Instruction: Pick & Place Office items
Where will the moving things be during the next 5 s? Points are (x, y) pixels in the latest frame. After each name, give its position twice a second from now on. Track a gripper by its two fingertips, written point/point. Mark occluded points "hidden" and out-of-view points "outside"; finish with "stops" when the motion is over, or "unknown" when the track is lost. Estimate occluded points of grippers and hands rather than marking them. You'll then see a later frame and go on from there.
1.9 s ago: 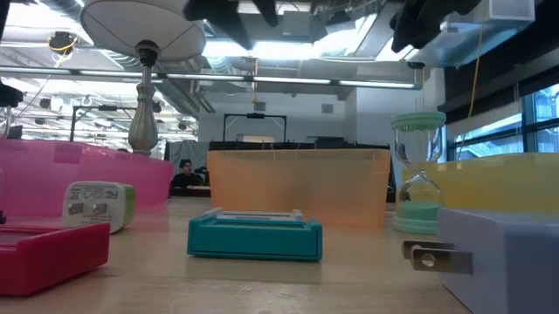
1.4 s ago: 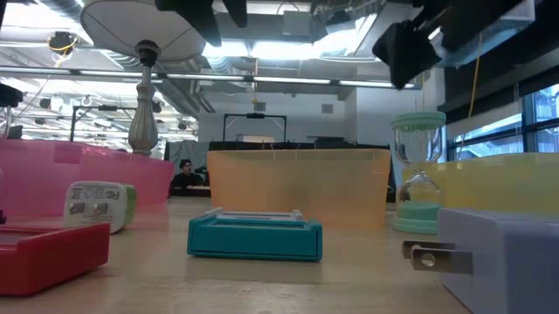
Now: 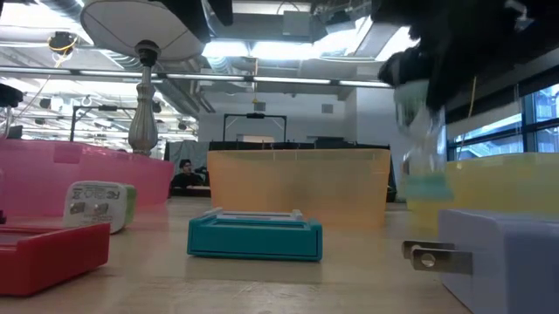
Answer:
mint green hourglass: (422, 136) (364, 110) (346, 172) stops
black hourglass with orange sand: hidden hidden hidden hidden hidden hidden hidden hidden hidden (547, 204) (517, 201)
robot's right gripper: (432, 107)/(407, 121) (357, 86)/(358, 102) (342, 153)/(349, 157) (340, 155)/(349, 158) (349, 115)/(362, 129) outside/(493, 45) outside outside outside outside outside

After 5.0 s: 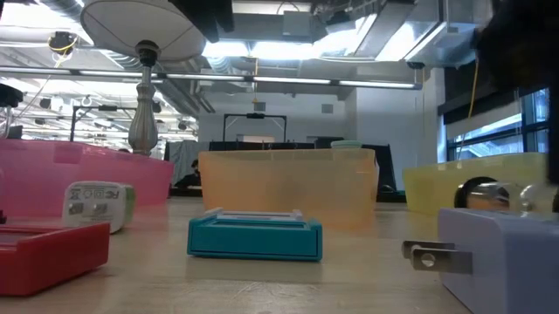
black hourglass with orange sand: (517, 201) (509, 202) (511, 202) (468, 114) (424, 24) hidden hidden hidden hidden hidden hidden
robot's left gripper: (215, 43)/(229, 33) (216, 42)/(225, 34) (219, 41)/(228, 35) (222, 40)/(226, 33) outside outside outside outside outside outside outside
robot's right gripper: outside (554, 246)/outside (545, 244)/outside (528, 130)/(555, 158) outside/(439, 7) outside/(415, 1) outside/(380, 12) outside outside outside/(356, 2) outside/(406, 25)

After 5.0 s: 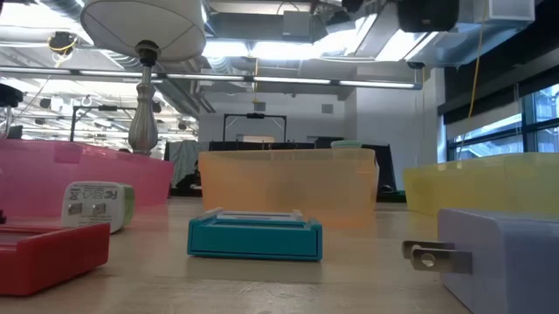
black hourglass with orange sand: hidden (284, 132) (269, 138) (252, 150) (247, 159) (246, 162) (245, 161) (248, 163) (249, 165) (245, 165) (240, 164)
robot's left gripper: outside (272, 91)/(280, 80) (240, 151)/(258, 141) (220, 125)/(240, 116) (210, 147)/(231, 141) (210, 147)/(231, 141) (208, 147)/(229, 142) (210, 147)/(235, 143) (214, 149)/(238, 146) (214, 149)/(238, 147) (204, 147)/(228, 144)
robot's right gripper: outside/(406, 25) outside/(462, 27) outside/(487, 27) outside/(474, 32) (479, 4)/(464, 34) (465, 4)/(452, 33) outside/(436, 23) stops

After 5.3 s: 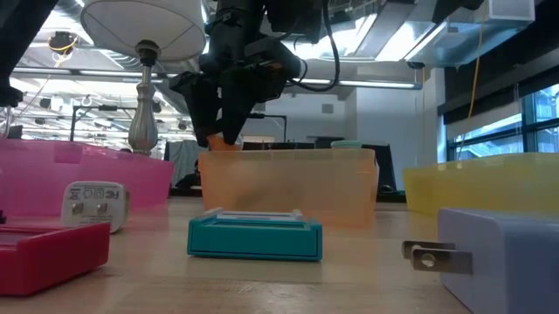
robot's left gripper: (202, 146)/(226, 144) (200, 147)/(229, 144) (213, 117)/(247, 106) (214, 44)/(228, 32) outside outside (176, 19)/outside (178, 88)/(180, 55) (212, 66)/(222, 27) (141, 93)/(151, 40) (25, 99)/(60, 64)

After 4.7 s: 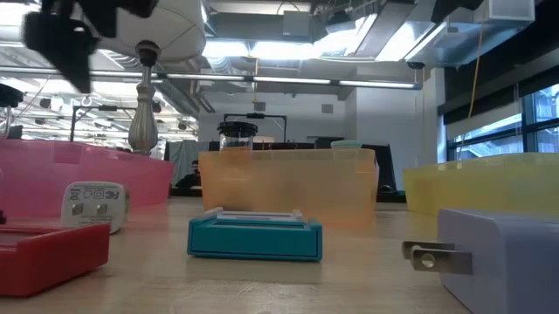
black-capped clear hourglass: (2, 155) (2, 155) (2, 155) (2, 155) (2, 155) (23, 129) (114, 70) (233, 60) (279, 129) (266, 160) (260, 167)
robot's left gripper: (84, 92)/(106, 40) outside/(33, 73) outside outside outside outside (126, 36)/(142, 10) (234, 35)/(254, 15) (263, 119)/(286, 107) (253, 146)/(275, 137) (248, 149)/(270, 142)

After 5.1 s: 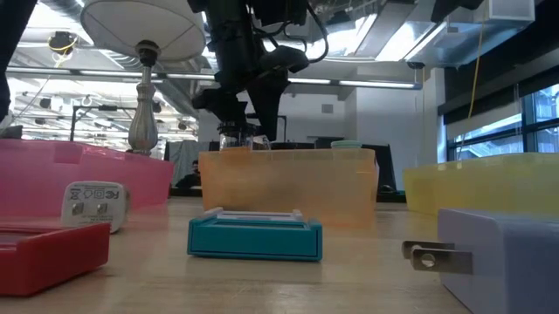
robot's left gripper: (248, 148)/(270, 142) (246, 149)/(271, 142) (261, 125)/(294, 109) (307, 51)/(334, 22) (319, 11)/outside outside outside outside outside outside outside
robot's right gripper: outside/(434, 21) outside/(434, 21) outside/(434, 21) outside/(434, 21) outside/(422, 11) outside outside outside/(439, 24) outside/(413, 50) outside/(443, 120) outside/(437, 214)

